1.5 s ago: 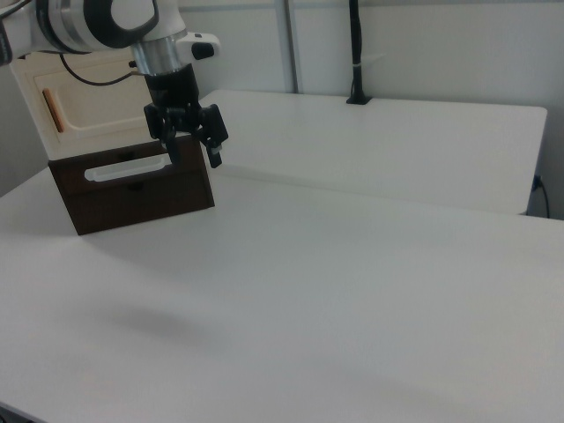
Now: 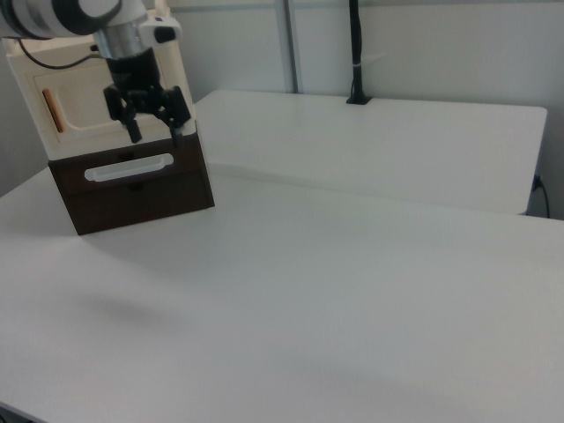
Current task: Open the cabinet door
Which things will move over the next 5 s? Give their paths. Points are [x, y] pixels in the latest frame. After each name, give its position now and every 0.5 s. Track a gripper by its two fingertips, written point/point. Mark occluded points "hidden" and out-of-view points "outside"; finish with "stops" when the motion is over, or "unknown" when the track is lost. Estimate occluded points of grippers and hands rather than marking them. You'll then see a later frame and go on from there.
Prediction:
cream cabinet door with orange handle: [107, 99] [107, 99] [107, 99] [107, 99] [107, 99] [107, 99] [107, 99] [109, 102] [112, 106] [114, 110] [117, 112]
gripper: [178, 145]/[140, 142] [112, 124]/[71, 126] [80, 104]/[39, 107] [77, 105]/[38, 108] [68, 111]/[40, 114] [64, 108]/[43, 110] [55, 109]/[49, 110] [57, 119]/[48, 120] [90, 109]/[50, 112] [70, 84]/[26, 88] [47, 94]/[3, 99]

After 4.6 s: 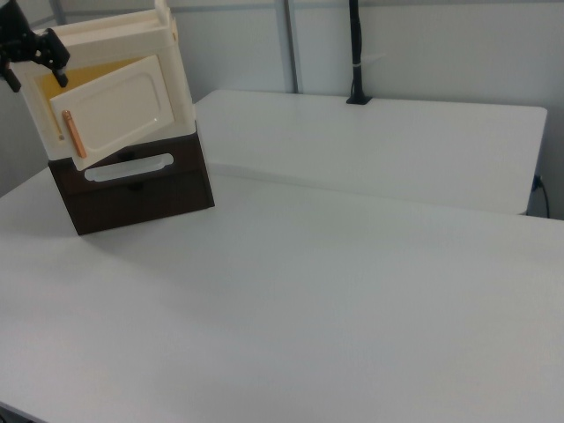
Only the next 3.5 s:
cream cabinet door with orange handle: [115, 111] [117, 112] [120, 113] [155, 112] [174, 111] [172, 112] [174, 111] [179, 109]
gripper: [64, 84]/[20, 88] [49, 97]/[5, 102] [68, 107]/[26, 111] [122, 114]/[82, 116] [161, 132]/[123, 131] [179, 138]/[141, 135] [189, 136]/[153, 133] [206, 151]/[170, 146]

